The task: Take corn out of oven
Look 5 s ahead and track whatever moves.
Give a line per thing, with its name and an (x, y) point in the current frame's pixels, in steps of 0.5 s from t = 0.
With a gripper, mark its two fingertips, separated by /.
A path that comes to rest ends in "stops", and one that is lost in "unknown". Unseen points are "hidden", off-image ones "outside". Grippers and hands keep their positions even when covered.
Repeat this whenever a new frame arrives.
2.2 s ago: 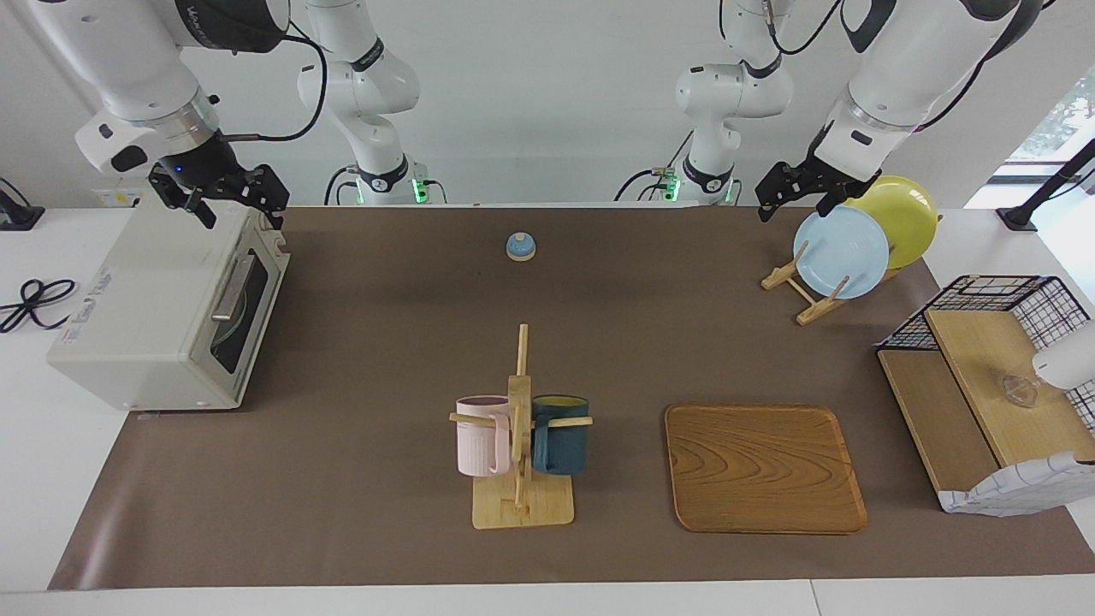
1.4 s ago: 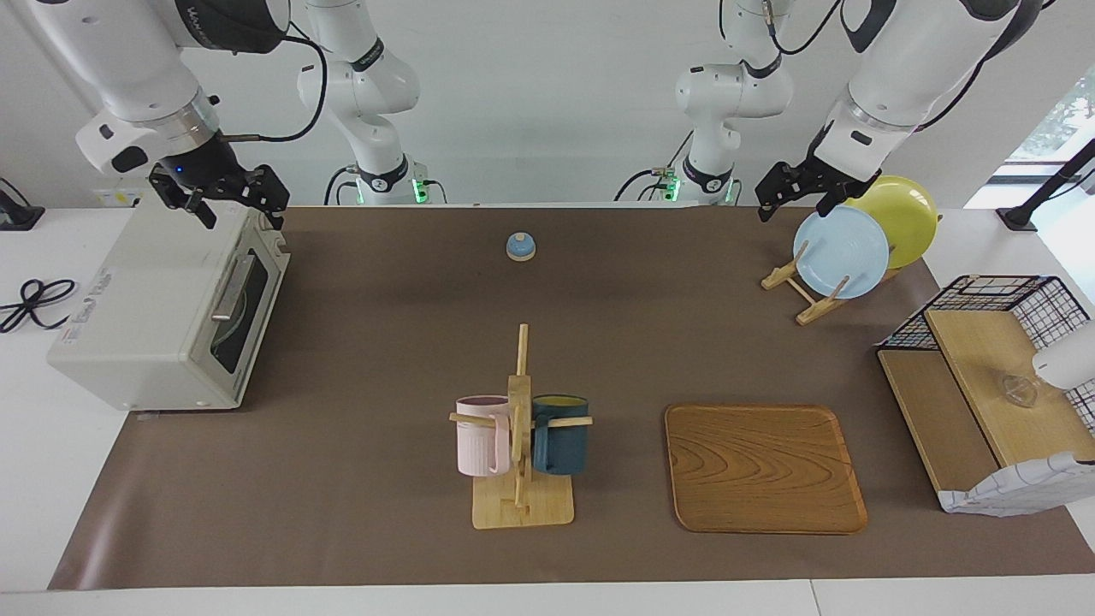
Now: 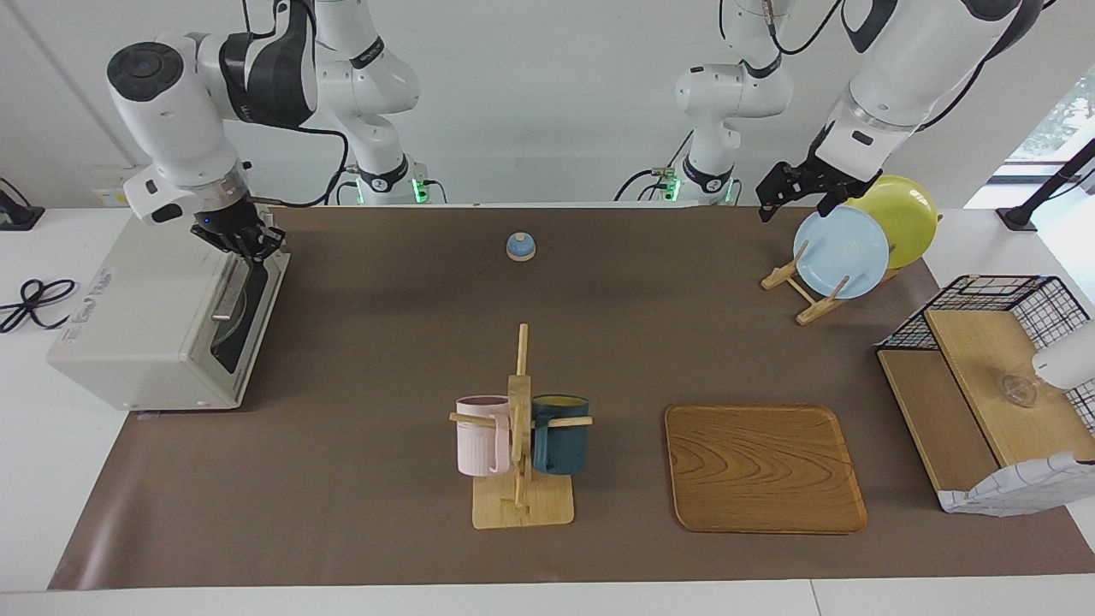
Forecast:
toaster oven door: (245, 315) (245, 315) (245, 315) (245, 315) (248, 315) (260, 316) (276, 320) (291, 328) (298, 336) stops
robot's right gripper: (255, 265)/(256, 265) (242, 272)/(243, 272) (240, 272)/(241, 273) (233, 276)/(234, 276) (235, 276)/(235, 277) (269, 286)/(270, 286) (313, 307)/(313, 307) (333, 326)/(333, 326) (347, 346)/(347, 346) (348, 347)/(348, 347) (357, 338)/(358, 338)

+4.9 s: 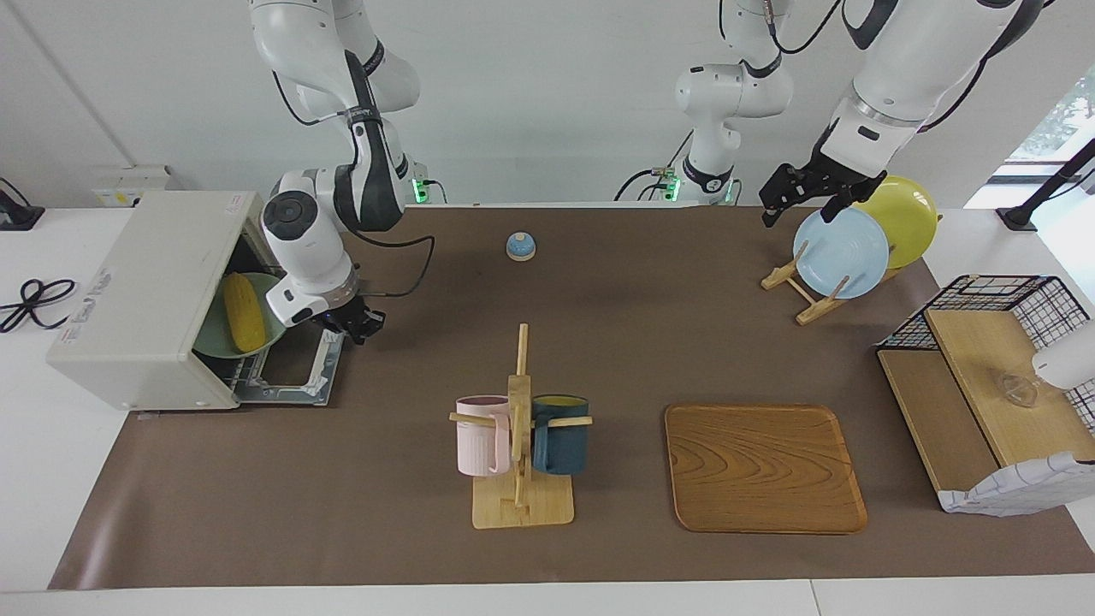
green plate: (240, 315) (240, 315) (240, 315) (240, 315) (240, 315) (240, 315) (245, 317) (340, 318) (463, 317) (533, 318) (545, 323)
yellow corn cob: (241, 311) (241, 311) (241, 311) (241, 311) (241, 311) (241, 311) (251, 311) (343, 313) (459, 314) (532, 314) (543, 319)
robot's right gripper: (359, 341)/(359, 341) (290, 316)/(317, 320) (290, 317)/(315, 320) (291, 314)/(313, 316) (290, 314)/(312, 315) (283, 313)/(301, 314) (291, 312)/(293, 312) (373, 303)/(375, 302) (513, 312)/(514, 312) (584, 310)/(585, 310) (587, 314)/(598, 315)

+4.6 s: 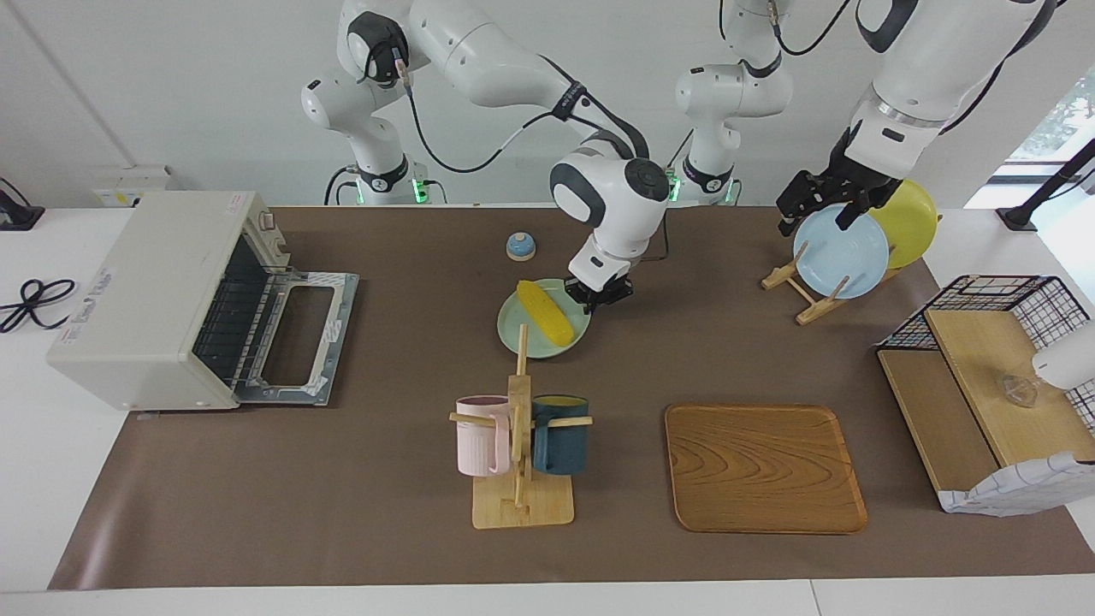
toaster oven door: (299, 337) (299, 337) (299, 337) (299, 337) (299, 337) (299, 337) (297, 335) (279, 326) (251, 315) stops
yellow corn cob: (544, 313) (542, 321) (549, 320) (549, 320) (549, 320) (551, 320) (553, 320) (552, 321) (553, 322) (597, 329) (698, 363)
robot's left gripper: (791, 229)/(843, 222) (792, 230)/(845, 223) (791, 230)/(844, 223) (747, 245)/(799, 237) (642, 277)/(688, 264) (563, 323)/(603, 304) (543, 337)/(578, 314) (539, 341)/(573, 319) (546, 339)/(565, 326) (580, 341)/(603, 331) (700, 376)/(727, 370)
robot's right gripper: (587, 312)/(588, 312) (586, 314)/(598, 314) (516, 305)/(529, 306) (399, 344)/(400, 344) (373, 346)/(374, 346) (359, 340)/(360, 340) (345, 341)/(346, 341) (316, 316)/(316, 316) (245, 293)/(246, 293) (238, 286)/(239, 287) (259, 250)/(260, 250)

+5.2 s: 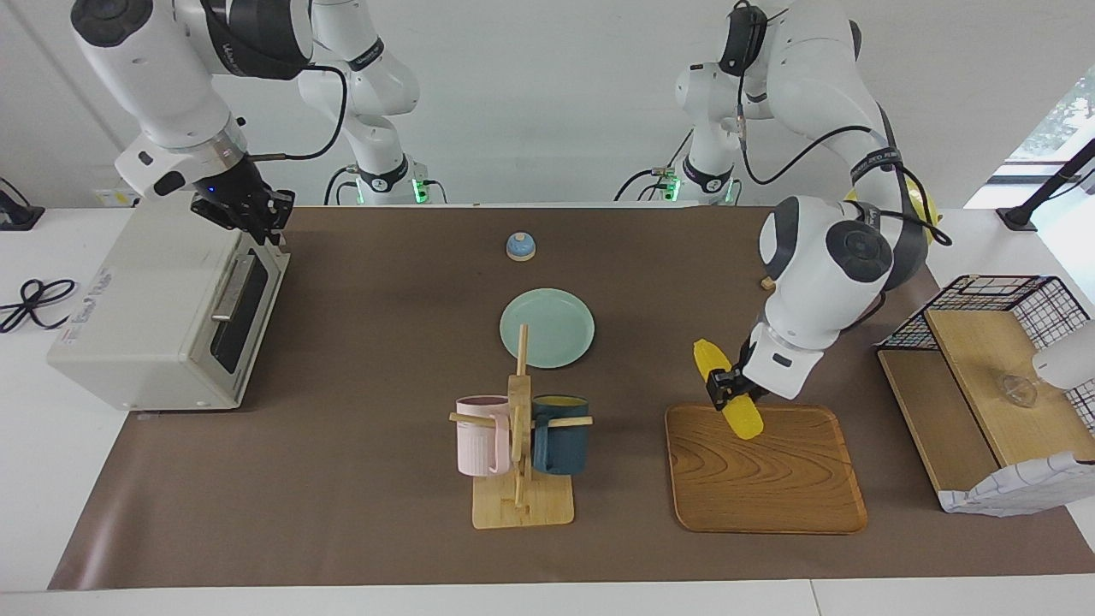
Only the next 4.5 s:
yellow corn cob: (727, 388) (735, 429) (736, 448) (738, 455) stops
robot's left gripper: (723, 405)/(751, 399) (732, 450)/(758, 443) (732, 465)/(758, 459) (740, 470)/(767, 463) (740, 463)/(789, 452) (768, 393)/(820, 381) (796, 264)/(848, 252) (803, 204)/(856, 193) (783, 210)/(837, 202) unknown
robot's right gripper: (263, 240)/(274, 240) (235, 240)/(296, 239) (245, 234)/(307, 234) (239, 234)/(301, 234) (218, 228)/(279, 231) stops

